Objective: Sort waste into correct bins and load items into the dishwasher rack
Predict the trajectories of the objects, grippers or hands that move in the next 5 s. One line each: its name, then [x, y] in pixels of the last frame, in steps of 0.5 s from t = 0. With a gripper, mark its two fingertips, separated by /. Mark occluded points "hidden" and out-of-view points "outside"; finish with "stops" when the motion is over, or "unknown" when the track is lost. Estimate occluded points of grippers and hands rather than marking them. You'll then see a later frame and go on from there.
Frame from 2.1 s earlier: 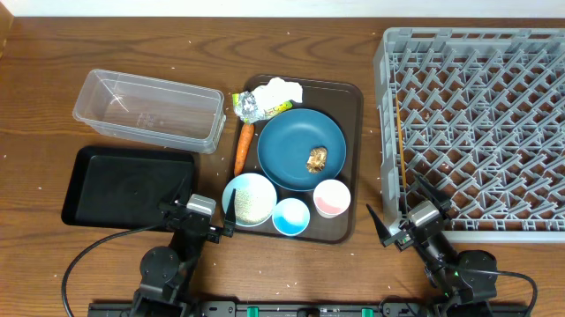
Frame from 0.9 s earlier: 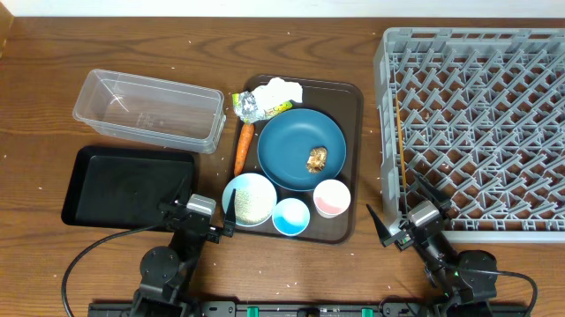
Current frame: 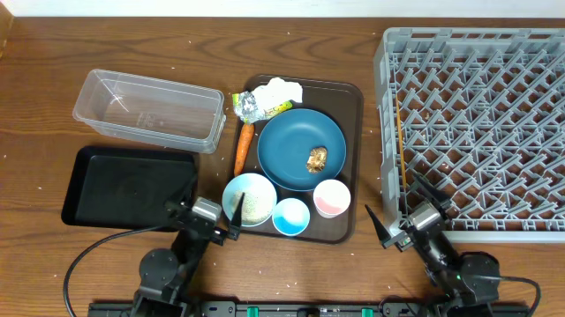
light blue cup: [290, 217] [290, 217] [290, 217] [290, 217] [290, 217] [290, 217] [290, 217] [290, 217] [290, 217] [288, 217] [299, 200]
left gripper: [195, 175]/[243, 193] [192, 167]/[245, 188] [242, 134]/[263, 138] [276, 139]/[289, 148] [284, 138]/[285, 163] [281, 147]/[278, 175] [294, 179]/[285, 204] [303, 198]/[293, 219] [297, 204]/[290, 222] [289, 210]/[284, 225] [294, 192]/[289, 205]
right gripper: [365, 205]/[415, 176] [384, 192]/[441, 164] [374, 147]/[394, 145] [389, 128]/[395, 145] [397, 124]/[402, 145] [402, 123]/[405, 144] [404, 123]/[407, 144] [429, 120]/[427, 142] [445, 119]/[440, 142] [444, 121]/[440, 144] [417, 125]/[409, 152]

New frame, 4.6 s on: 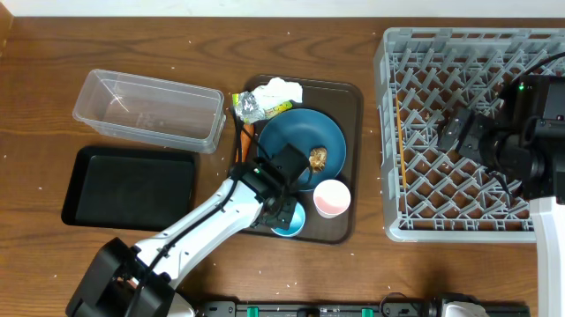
light blue cup: [288, 217] [301, 196] [315, 175] [328, 153] [364, 137] [498, 132] [512, 158] [511, 161] stops
pink cup: [332, 198] [332, 198] [332, 198] [332, 198] [332, 198] [332, 198] [332, 198] [332, 198] [332, 198] [331, 198] [324, 179]
left gripper: [288, 211]/[282, 225] [295, 187]/[290, 200] [303, 162]/[298, 174] [311, 137]/[305, 148] [327, 135]/[325, 141] [328, 140]/[327, 146] [328, 140]/[327, 146] [321, 158]/[316, 174] [321, 177]/[312, 198] [327, 191]/[316, 208] [316, 173]/[310, 183]
right gripper: [444, 122]/[440, 144] [410, 126]/[402, 154] [376, 130]/[364, 163] [343, 135]/[327, 173] [381, 126]/[359, 150] [503, 116]/[486, 130] [521, 137]/[504, 146] [524, 137]/[526, 155] [514, 126]/[526, 148] [495, 110]/[505, 132] [478, 113]/[491, 136]

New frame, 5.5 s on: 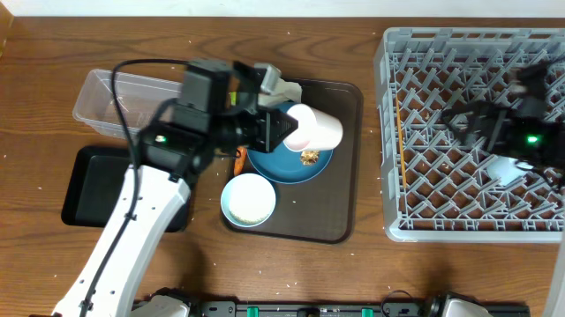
pink cup: [313, 129] [320, 134] [325, 144] hidden hidden hidden hidden [554, 184] stops
left gripper: [298, 122]/[294, 129] [307, 120]/[303, 129] [313, 123]/[309, 133] [312, 133]/[308, 143] [310, 143]/[306, 152] [308, 151]/[305, 160] [306, 151]/[303, 161] [302, 153]/[300, 164] [290, 145]/[288, 162] [278, 138]/[276, 161] [273, 144]/[266, 162]
right gripper: [442, 114]/[459, 141] [384, 124]/[387, 156] [348, 129]/[328, 169] outside outside outside outside outside outside [444, 100]/[461, 127] [444, 100]/[461, 127]

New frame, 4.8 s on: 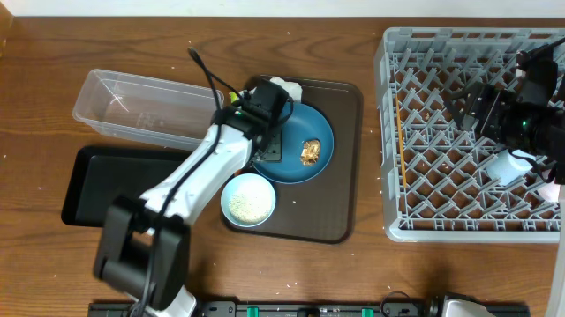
dark blue plate: [290, 143] [289, 144] [289, 144] [292, 143] [274, 151] [218, 170] [162, 190] [110, 194] [79, 175] [88, 166] [147, 139]
brown food scrap: [310, 152] [308, 152] [308, 152] [311, 152] [292, 159] [235, 176] [177, 193] [142, 205] hidden [153, 197] [171, 204]
left gripper: [274, 139]/[269, 161] [274, 147]/[266, 163] [271, 142]/[264, 159] [266, 141]/[259, 155] [247, 154]/[239, 163] [191, 163]/[183, 171] [134, 171]/[127, 179] [84, 180]/[81, 186] [54, 181]/[59, 185] [62, 163]/[68, 168] [119, 141]/[122, 148]

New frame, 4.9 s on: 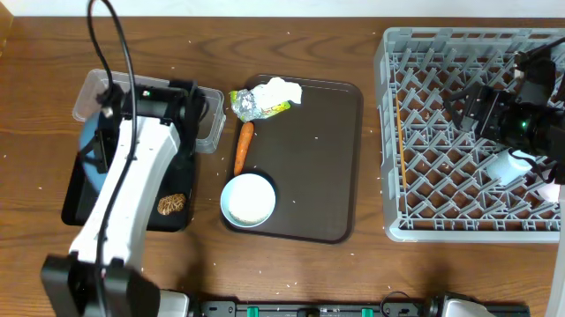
dark blue plate: [103, 152] [292, 103] [374, 114] [474, 73] [534, 48] hidden hidden [521, 85] stops
left gripper: [79, 153]/[84, 158] [255, 108]/[250, 119] [307, 120]/[303, 132] [313, 120]/[305, 152] [315, 122]/[306, 166] [312, 126]/[303, 171] [309, 130]/[300, 174] [309, 129]/[300, 173] [286, 145]/[277, 187] [263, 167]/[256, 203] [245, 174]/[244, 206]
right gripper: [443, 101]/[459, 127] [402, 110]/[419, 132] [398, 109]/[403, 116] [472, 88]/[478, 96] [516, 72]/[522, 80] [514, 65]/[522, 71] [511, 60]/[520, 63] [506, 64]/[515, 78] [451, 83]/[461, 108] [393, 114]/[408, 137] [386, 119]/[404, 141]

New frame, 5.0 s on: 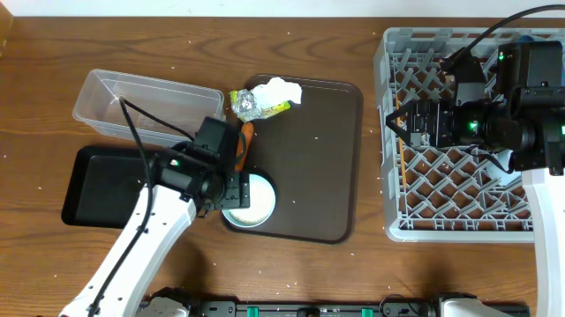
orange carrot: [244, 148] [244, 148] hidden hidden [259, 145] [259, 145] [217, 136] [183, 122] [181, 121] [186, 117] [186, 117]
foil and yellow-green wrapper: [257, 106] [257, 106] [257, 106] [257, 106] [258, 106] [262, 107] [262, 110] [261, 111] [261, 111] [261, 111] [268, 109]
left gripper: [245, 174]/[244, 206] [259, 159]/[258, 188] [251, 157]/[266, 166] [248, 155]/[265, 159] [251, 149]/[266, 152] [252, 148]/[267, 151] [211, 137]/[223, 130] [178, 127]/[189, 113] [231, 125]/[240, 99] [263, 130]/[277, 113] [272, 133]/[282, 119]

